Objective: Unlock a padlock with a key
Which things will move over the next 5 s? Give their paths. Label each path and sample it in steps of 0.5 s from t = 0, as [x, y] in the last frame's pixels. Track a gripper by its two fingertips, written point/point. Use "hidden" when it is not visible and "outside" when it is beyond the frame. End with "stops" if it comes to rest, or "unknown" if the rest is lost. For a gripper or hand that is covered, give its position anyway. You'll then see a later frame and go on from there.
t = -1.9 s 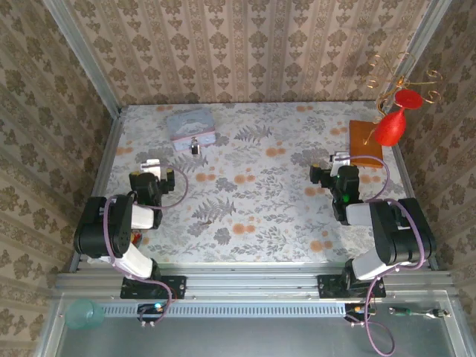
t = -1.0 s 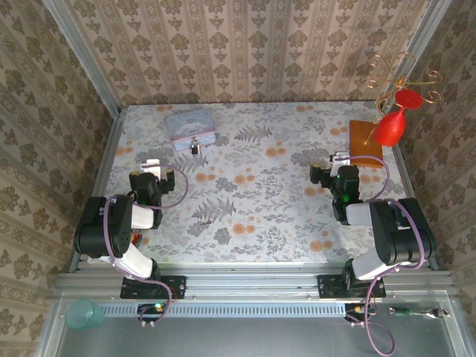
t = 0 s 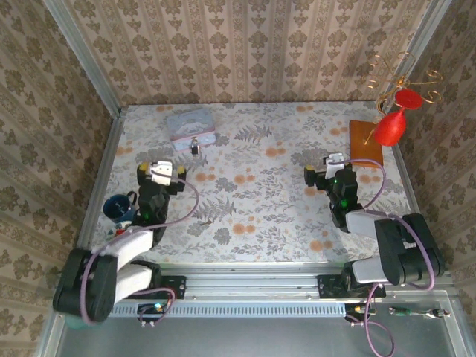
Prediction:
robot's left gripper: [149, 163]/[177, 165] [139, 171]/[166, 162] [157, 186]/[178, 173] [184, 199]/[208, 195] [159, 206]/[184, 201] [153, 211]/[179, 207] [152, 212]/[178, 207] [152, 212]/[178, 207] [152, 212]/[178, 207] [154, 211]/[180, 208] [184, 213]/[206, 210]
robot's right gripper: [310, 165]/[336, 161] [319, 155]/[347, 156] [311, 179]/[334, 183] [296, 178]/[318, 179] [227, 209]/[244, 200] [209, 218]/[221, 214] [202, 222]/[212, 218] [203, 222]/[212, 218] [208, 220]/[210, 219] [224, 222]/[224, 222] [244, 219]/[244, 219]

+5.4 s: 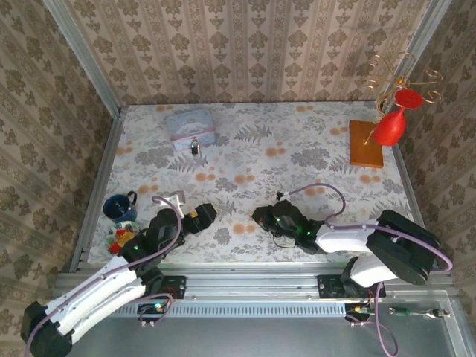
small metal key: hidden [252, 213] [247, 207] [238, 210] [235, 213] [234, 213] [234, 213] [236, 214] [237, 212] [243, 215] [250, 232]
robot's left gripper: [196, 213]/[213, 205] [210, 212]/[229, 209] [226, 206]/[239, 223] [233, 208]/[240, 221] [234, 210]/[238, 219] [235, 213]/[237, 217] [234, 212]/[235, 214] [235, 214]/[235, 214] [235, 213]/[235, 213] [242, 215]/[242, 215] [250, 236]/[250, 236]
robot's right gripper: [252, 213]/[252, 213] [253, 208]/[254, 209] [249, 201]/[250, 201] [239, 205]/[239, 205] [235, 209]/[235, 210] [234, 209]/[234, 209] [234, 209]/[234, 209] [237, 207]/[238, 207] [243, 204]/[251, 206] [263, 220]/[277, 208] [256, 239]/[262, 224]

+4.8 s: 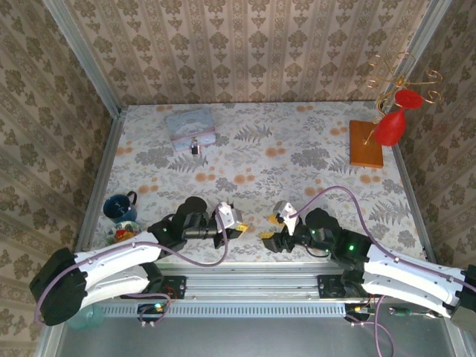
small metal key: [249, 227] [252, 240] [252, 241] [252, 241] [252, 234] [249, 228] [245, 224] [243, 224] [243, 225] [243, 225] [247, 225]
robot's left gripper: [247, 226]/[247, 227] [251, 239]/[251, 239] [251, 241]/[251, 241] [252, 242]/[252, 242] [249, 231]/[250, 240] [241, 219]/[242, 228] [241, 220]/[242, 226] stops
robot's right gripper: [259, 235]/[268, 219] [255, 245]/[259, 230] [252, 244]/[254, 236] [252, 242]/[252, 240] [253, 237]/[253, 236] [248, 223]/[248, 223] [247, 222]/[247, 221] [245, 224]/[245, 224] [245, 224]/[245, 223] [244, 223]/[245, 222] [247, 224]/[252, 216]

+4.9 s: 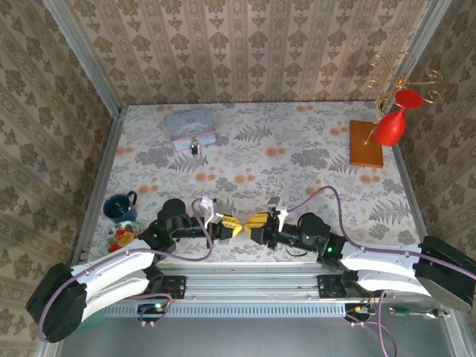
small metal key: [244, 226] [260, 222] [262, 229] [264, 237] [263, 238] [261, 239] [260, 239] [258, 238] [268, 220] [280, 199] [291, 202]
robot's left gripper: [242, 225]/[242, 225] [256, 221]/[256, 221] [259, 227]/[259, 227] [261, 235]/[261, 235] [260, 236]/[260, 236] [260, 237]/[260, 237] [259, 237]/[259, 237] [258, 235]/[258, 236] [253, 220]/[255, 230] [193, 164]/[214, 168] [182, 152]/[201, 149]
robot's right gripper: [245, 225]/[248, 219] [264, 221]/[273, 211] [275, 230]/[281, 219] [267, 240]/[271, 231] [261, 241]/[264, 232] [259, 240]/[261, 233] [259, 240]/[260, 236] [259, 238]/[259, 238] [260, 228]/[261, 227] [282, 203]/[282, 203] [290, 208]/[291, 208]

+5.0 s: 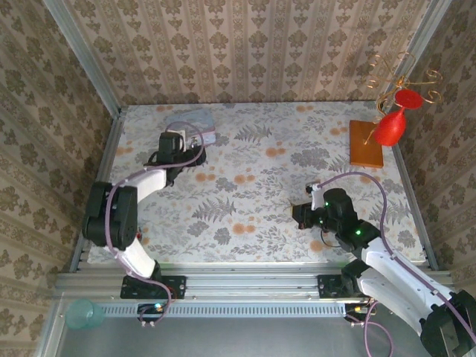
light blue tin box: [191, 129] [191, 129] [191, 129] [191, 130] [192, 131] [196, 146] [204, 161] [213, 171] [221, 181] stops
robot's left gripper: [182, 152]/[202, 149] [184, 144]/[203, 141] [191, 149]/[205, 148] [189, 146]/[200, 146] [192, 147]/[199, 147] [198, 163]/[205, 162] [213, 193]/[220, 193] [224, 203]/[235, 203] [217, 204]/[234, 206] [220, 205]/[234, 209] [226, 200]/[234, 200]

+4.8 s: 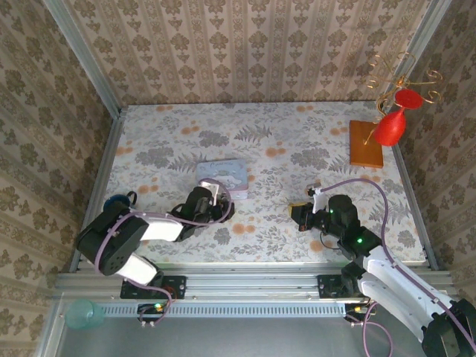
small metal key: [289, 203] [281, 211] [272, 217] [258, 216] [251, 215] [253, 212] [255, 210] [256, 209] [258, 208] stops
black padlock: hidden hidden hidden hidden [245, 206] [248, 204] [250, 203] [251, 203] [252, 202] stops
light blue tin box: [222, 181] [226, 179] [229, 179] [234, 182] [238, 184] [241, 183] [243, 182] [244, 181] [246, 180] stops
robot's left gripper: [223, 203]/[234, 204] [230, 200]/[234, 200] [237, 200]/[238, 200] [241, 205]/[243, 205] [244, 204]/[245, 204] [247, 202]/[248, 202] [249, 200]/[250, 199] [251, 200]/[252, 199] [252, 199]/[253, 198] [254, 199]/[255, 198] [255, 197]/[256, 196]
robot's right gripper: [289, 207]/[289, 206] [286, 211]/[286, 211] [270, 223]/[271, 223] [256, 223]/[256, 223] [249, 223]/[249, 223] [254, 216]/[254, 216] [255, 214]/[255, 214] [257, 213]/[257, 213] [259, 211]/[259, 211] [260, 210]/[260, 210] [262, 207]/[262, 207]

